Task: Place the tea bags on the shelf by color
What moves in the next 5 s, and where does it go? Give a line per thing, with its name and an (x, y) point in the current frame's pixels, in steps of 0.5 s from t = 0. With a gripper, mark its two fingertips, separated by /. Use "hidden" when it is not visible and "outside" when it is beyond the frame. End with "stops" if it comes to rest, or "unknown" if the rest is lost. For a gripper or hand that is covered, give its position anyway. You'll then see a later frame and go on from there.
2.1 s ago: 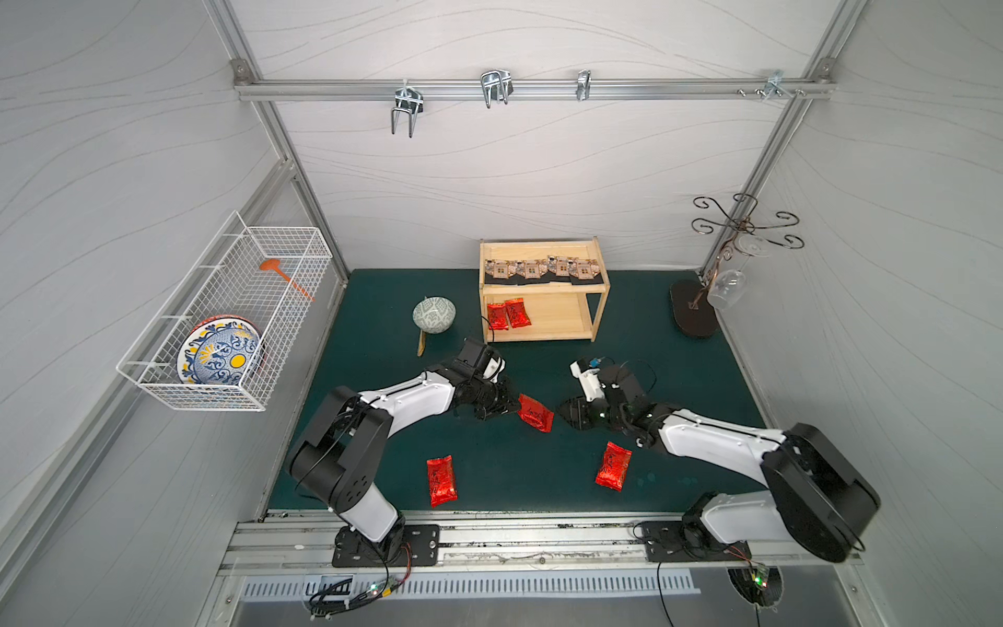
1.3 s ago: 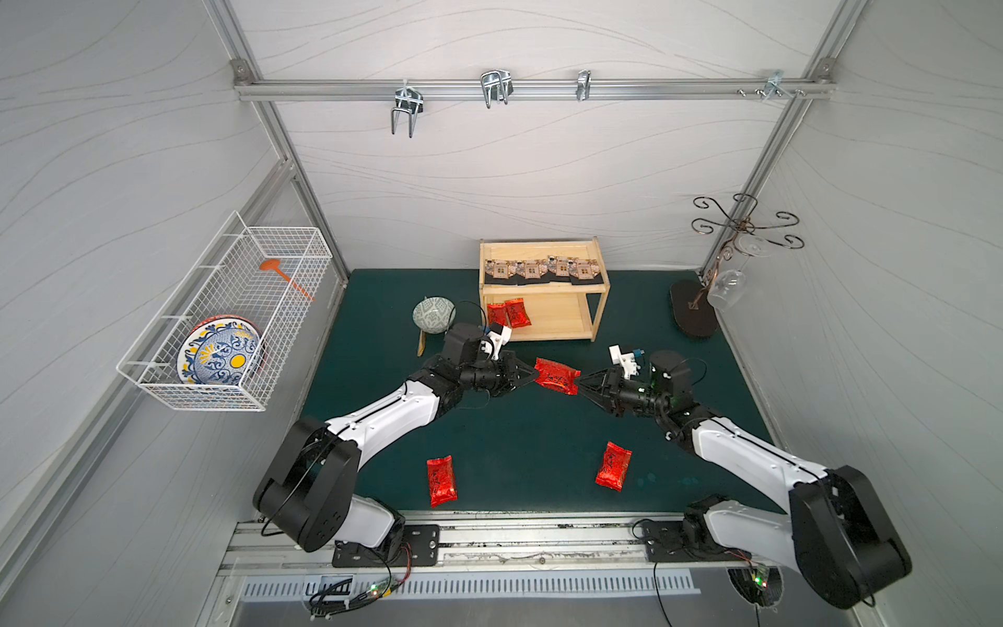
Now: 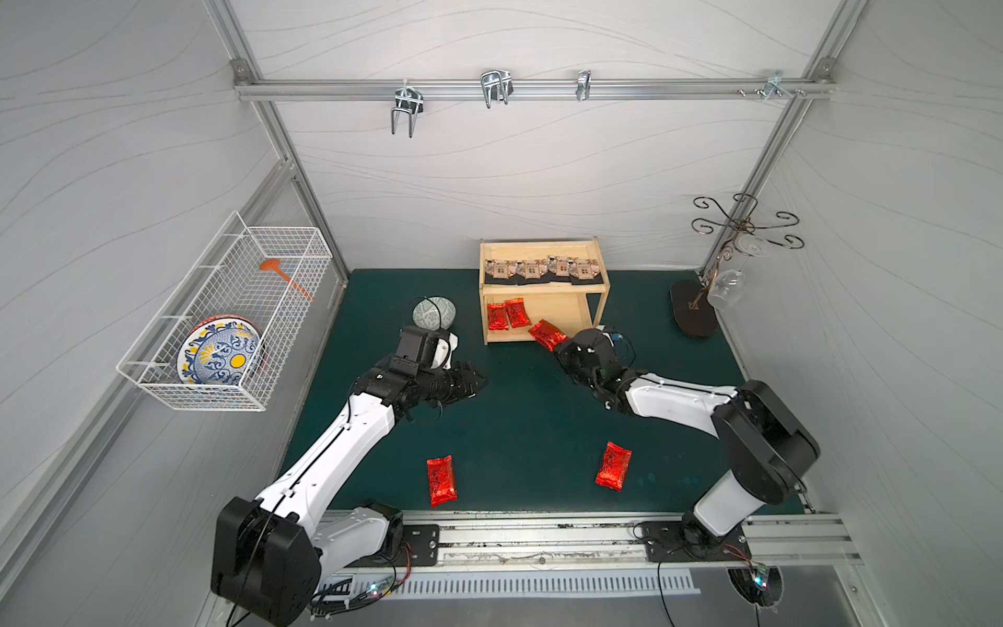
red tea bag: (549, 335) (547, 322) (542, 312) stops
red tea bag: (442, 480) (442, 480) (442, 480) (442, 480) (442, 480) (442, 480) (442, 480) (442, 480) (442, 480) (451, 473) (468, 453)
left gripper: (484, 386)/(487, 379) (481, 390)/(484, 382) (480, 392)/(481, 384) (480, 392)/(483, 385) (481, 392)/(484, 386) (480, 392)/(483, 386) (459, 406)/(463, 399) (442, 441)/(451, 429) (436, 484)/(453, 464) (443, 474)/(452, 465) (460, 453)/(465, 447)
right gripper: (556, 346)/(561, 342) (551, 332)/(556, 328) (544, 323)/(550, 320) (541, 320)/(547, 317) (536, 320)/(545, 317) (534, 328)/(544, 324) (527, 353)/(532, 345) (510, 383)/(512, 374) (491, 412)/(494, 404) (496, 411)/(499, 403) (505, 412)/(508, 404)

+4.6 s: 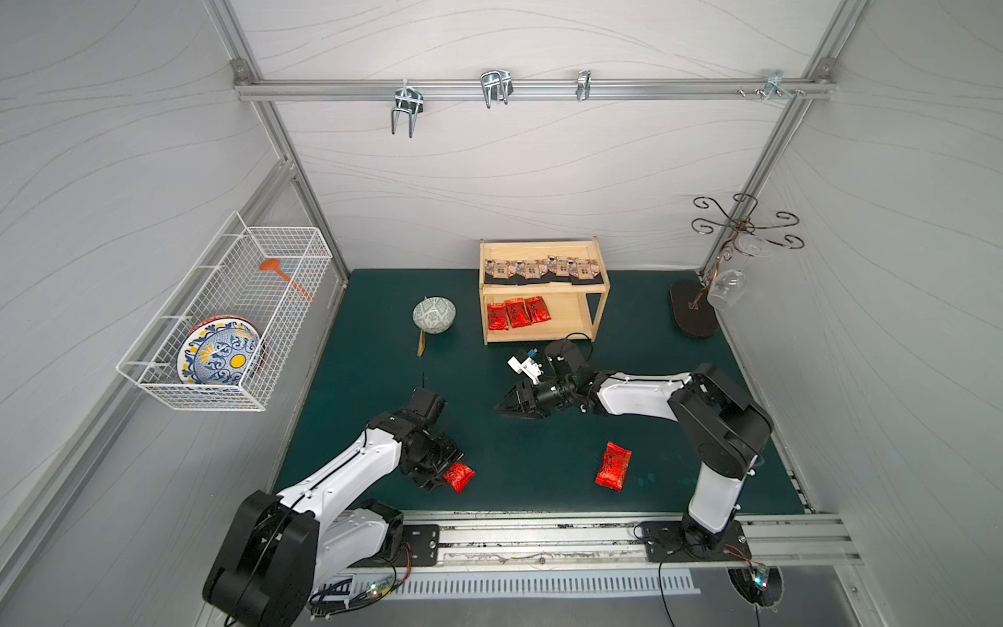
red tea bag: (453, 472) (471, 449) (489, 426) (508, 403) (507, 401) (514, 395) (527, 387) (547, 344) (563, 310) stops
left gripper: (445, 472)/(451, 466) (463, 449)/(469, 443) (482, 426)/(486, 420) (500, 403)/(503, 397) (497, 399)/(500, 393) (489, 395)/(493, 388) (478, 390)/(483, 382) (476, 390)/(480, 383) stops
right gripper: (497, 411)/(500, 403) (507, 412)/(510, 404) (518, 414)/(520, 405) (528, 415)/(530, 406) (524, 412)/(525, 404) (528, 407)/(530, 400) (539, 401)/(542, 397) (554, 359)/(559, 355) (565, 326)/(572, 321) stops

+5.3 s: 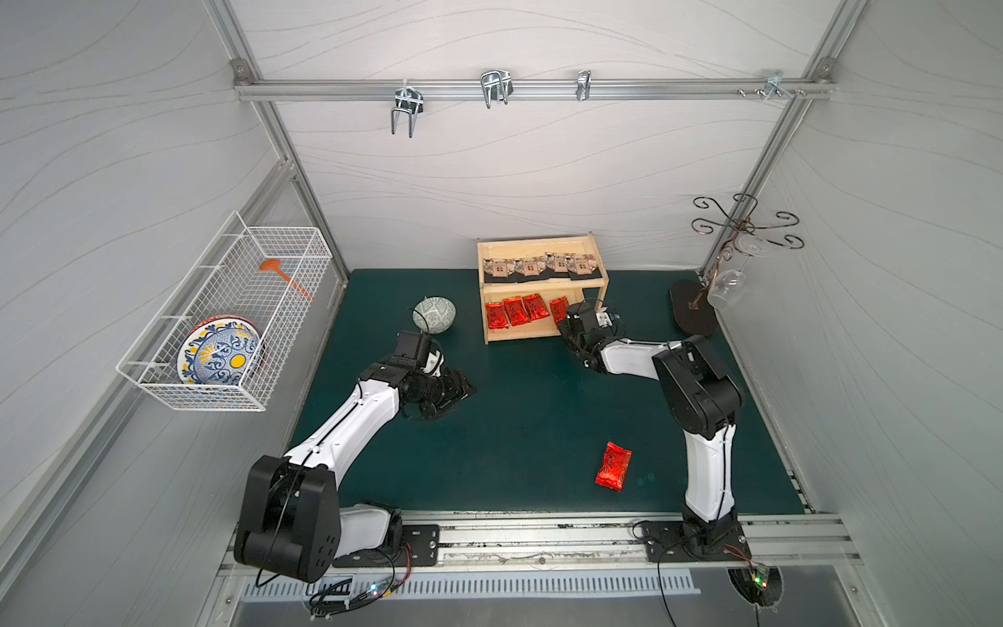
red tea bag: (613, 466) (613, 466) (613, 466) (613, 466) (613, 466) (613, 466) (613, 466) (602, 458) (592, 450) (564, 434) (553, 426)
left gripper: (472, 393)/(475, 387) (472, 393)/(475, 387) (472, 393)/(475, 387) (472, 393)/(475, 387) (485, 409)/(489, 402) (490, 414)/(495, 406) (494, 415)/(498, 408) (494, 410)/(498, 402) (494, 405)/(497, 396) (487, 403)/(490, 393) (505, 404)/(511, 395)
right gripper: (559, 324)/(566, 321) (553, 324)/(559, 321) (551, 326)/(561, 321) (555, 329)/(565, 324) (578, 399)/(582, 384) (594, 442)/(610, 434) (596, 469)/(624, 472) (588, 461)/(613, 463) (581, 454)/(602, 454) (558, 441)/(572, 436) (554, 439)/(563, 432)

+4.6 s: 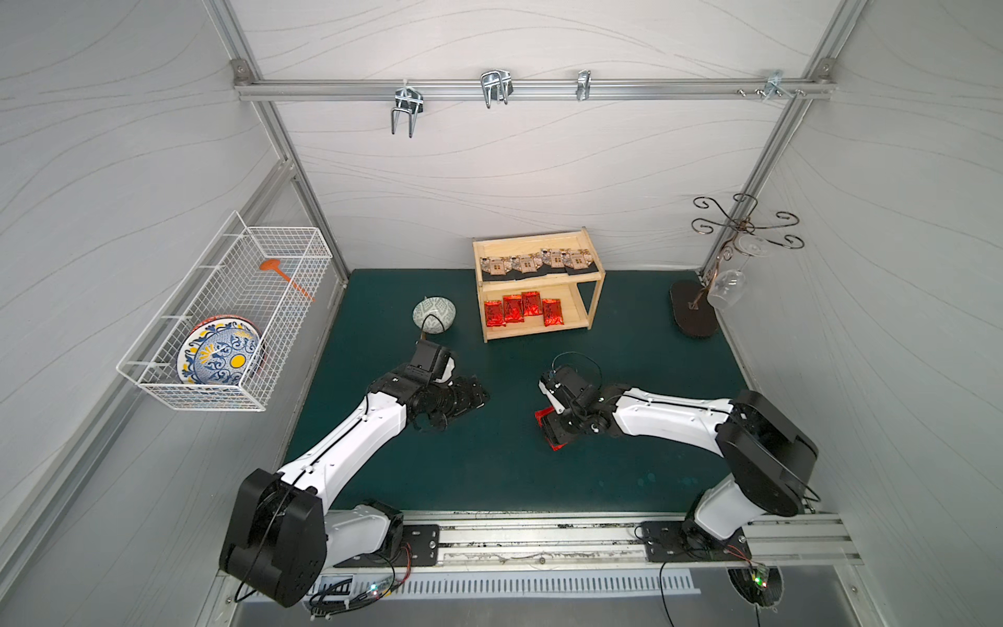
red tea bag: (553, 428) (553, 426) (553, 425) (550, 424) (546, 421) (550, 396) (558, 375) (563, 369) (565, 368) (567, 361) (578, 337)
left gripper: (484, 403)/(487, 393) (513, 404)/(519, 395) (533, 409)/(541, 401) (538, 416)/(545, 410) (534, 415)/(539, 410) (533, 392)/(537, 387) (542, 375)/(544, 369) (546, 371)/(548, 365) (547, 371)/(549, 363) (542, 371)/(546, 360) (516, 371)/(523, 360)
right gripper: (549, 436)/(561, 429) (556, 440)/(563, 433) (560, 441)/(564, 433) (561, 440)/(563, 431) (564, 434)/(565, 424) (581, 408)/(581, 399) (582, 392)/(583, 383) (582, 383)/(582, 374) (585, 376)/(585, 368) (587, 369)/(589, 364) (594, 348)/(597, 344)

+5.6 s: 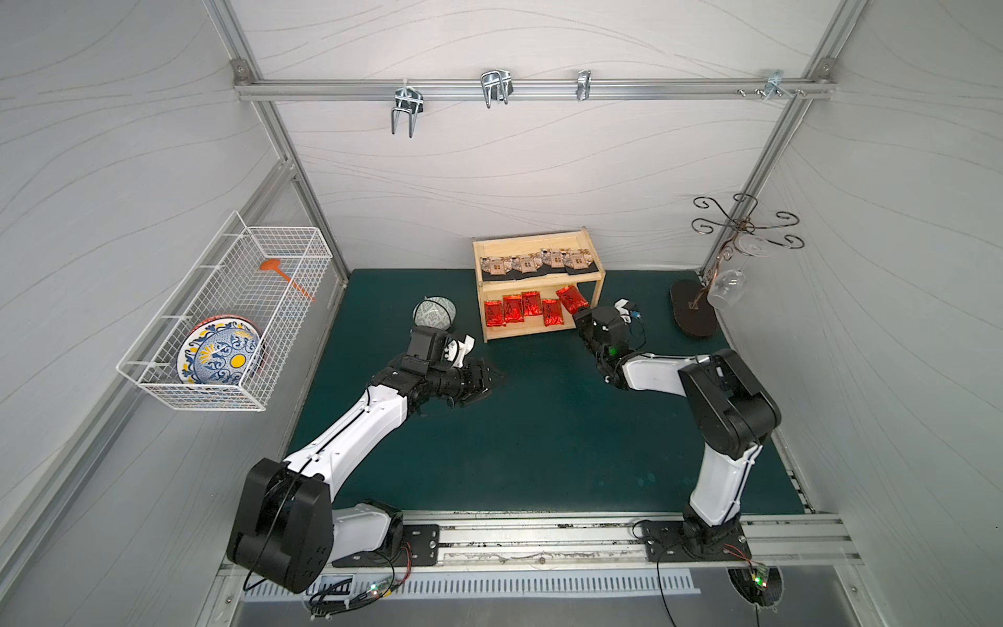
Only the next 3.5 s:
left gripper: (500, 384)/(505, 375) (495, 381)/(500, 373) (495, 381)/(500, 373) (493, 380)/(498, 371) (480, 378)/(479, 360) (453, 382)/(449, 358) (435, 387)/(434, 367) (433, 386)/(431, 365)
right gripper: (578, 313)/(585, 309) (575, 313)/(583, 310) (572, 315)/(578, 312) (569, 318)/(578, 314) (567, 329)/(576, 320) (602, 353)/(606, 336) (638, 372)/(638, 353) (633, 378)/(633, 359)

